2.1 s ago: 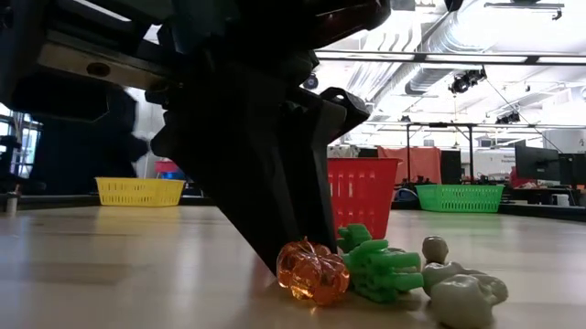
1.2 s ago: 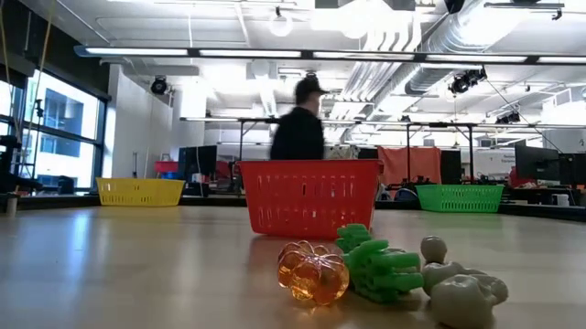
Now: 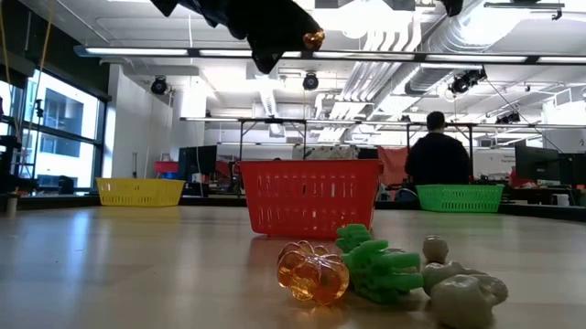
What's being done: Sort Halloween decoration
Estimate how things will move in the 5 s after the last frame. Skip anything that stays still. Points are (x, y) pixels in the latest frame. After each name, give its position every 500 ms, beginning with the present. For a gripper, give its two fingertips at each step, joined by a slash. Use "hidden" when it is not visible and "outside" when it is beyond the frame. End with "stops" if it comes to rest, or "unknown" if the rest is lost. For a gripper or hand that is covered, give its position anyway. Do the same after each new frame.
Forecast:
orange translucent pumpkin: (313, 39) (327, 22) (328, 63) hidden hidden hidden (307, 220) stops
robot's left gripper: (318, 44)/(317, 34) (331, 29)/(331, 17) (329, 75)/(328, 67) (327, 173)/(325, 170) (318, 184)/(316, 183) (316, 185)/(313, 183) (307, 53)/(310, 38) outside outside outside outside

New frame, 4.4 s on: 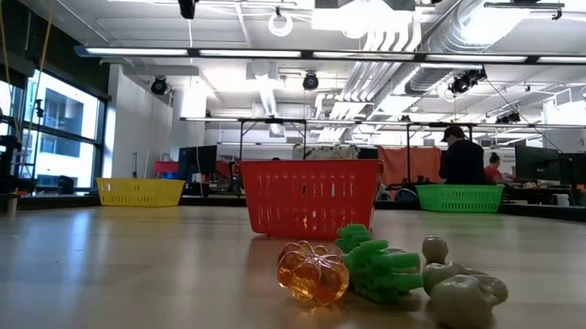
orange translucent pumpkin: (313, 272) (313, 272) (313, 272) (313, 272) (313, 272) (305, 269) (294, 265) (293, 222) (292, 179) (291, 144) hidden
green skeleton hand toy: (381, 271) (381, 271) (381, 271) (381, 271) (381, 271) (375, 269) (368, 265) (363, 264) (358, 262) stops
robot's right gripper: outside outside outside outside/(271, 45) (336, 239)/(263, 227) (347, 304)/(275, 271) outside/(258, 286) (310, 327)/(269, 296) (305, 311)/(276, 291) (275, 81)/(260, 85) outside

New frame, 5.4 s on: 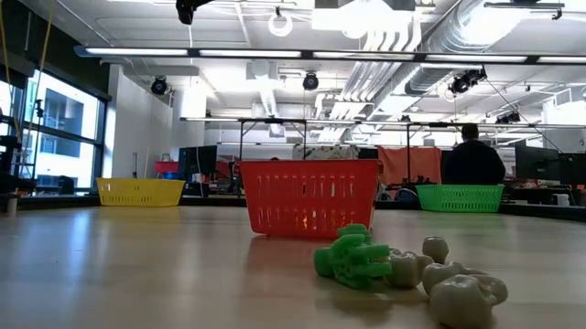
orange translucent pumpkin: hidden hidden (312, 39) (316, 98) hidden hidden hidden hidden hidden hidden hidden
robot's right gripper: outside (309, 5)/(312, 18) (304, 41)/(307, 53) (308, 124)/(310, 132) (311, 214)/(313, 215) (309, 214)/(311, 215) (312, 180)/(312, 184) (378, 87)/(375, 98) outside/(391, 22) outside outside

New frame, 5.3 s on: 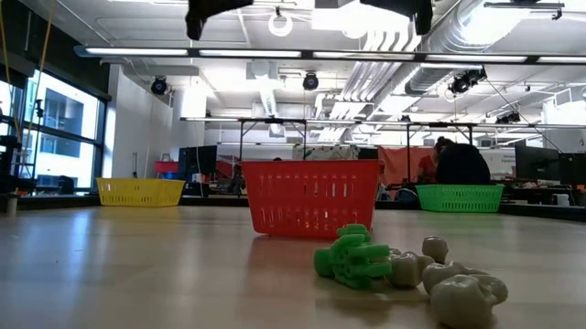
robot's left gripper: (256, 4)/outside (261, 103)/(274, 94) (263, 157)/(275, 151) (275, 187)/(288, 182) (276, 192)/(287, 189) (282, 199)/(282, 199) (281, 201)/(281, 201) (258, 200)/(258, 200) (248, 201)/(248, 201) (260, 203)/(260, 203) (271, 173)/(271, 173)
robot's right gripper: outside (352, 10)/(359, 28) (354, 18)/(362, 38) (353, 17)/(361, 37) (353, 18)/(361, 38) (353, 20)/(361, 40) (353, 22)/(362, 42) (354, 25)/(362, 44) (354, 26)/(362, 44) (354, 26)/(362, 45) (353, 13)/(361, 32)

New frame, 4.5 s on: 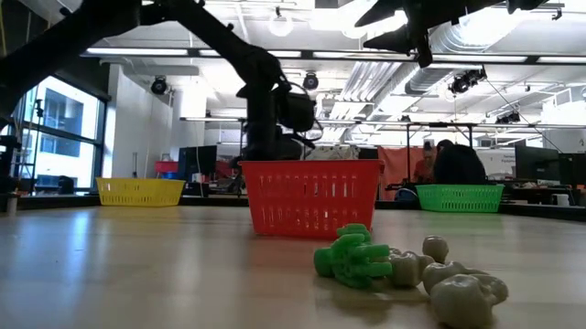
robot's left gripper: (260, 203)/(260, 203) (271, 173)/(271, 173) (260, 170)/(262, 167) (276, 184)/(271, 185) (270, 210)/(264, 212) (269, 214)/(263, 216) (269, 214)/(263, 216) (269, 215)/(263, 217) (269, 215)/(263, 217) (267, 216)/(265, 216) (264, 212)/(262, 212)
robot's right gripper: (354, 26)/(362, 45) (353, 13)/(361, 32) (359, 6)/(366, 25) (362, 12)/(370, 29) (363, 15)/(371, 32) stops

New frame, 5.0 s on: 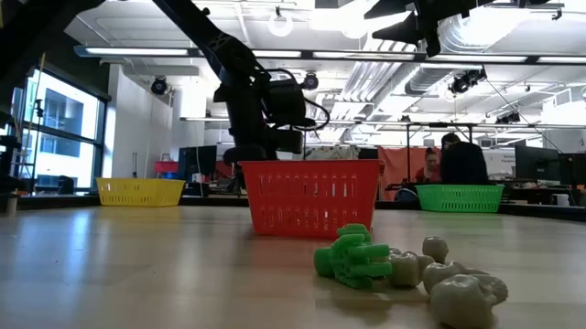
orange translucent pumpkin: hidden (266, 91) hidden (323, 16) (307, 90) hidden hidden hidden hidden hidden hidden
red plastic basket: (311, 199) (311, 199) (311, 199) (311, 199) (311, 199) (311, 199) (302, 199) (291, 198) stops
robot's left gripper: (264, 212)/(262, 212) (264, 137)/(264, 136) (276, 25)/(275, 17) (319, 3)/outside (305, 103)/(304, 94) (294, 199)/(290, 198) (294, 212)/(288, 213) (278, 211)/(265, 212) (299, 78)/(295, 67) outside (248, 2)/outside
robot's right gripper: (363, 19)/(371, 35) (363, 19)/(372, 36) (362, 10)/(369, 28) outside outside/(402, 4) outside/(398, 18) (383, 14)/(388, 33) (383, 14)/(388, 33) (382, 9)/(388, 28) outside outside/(363, 4)

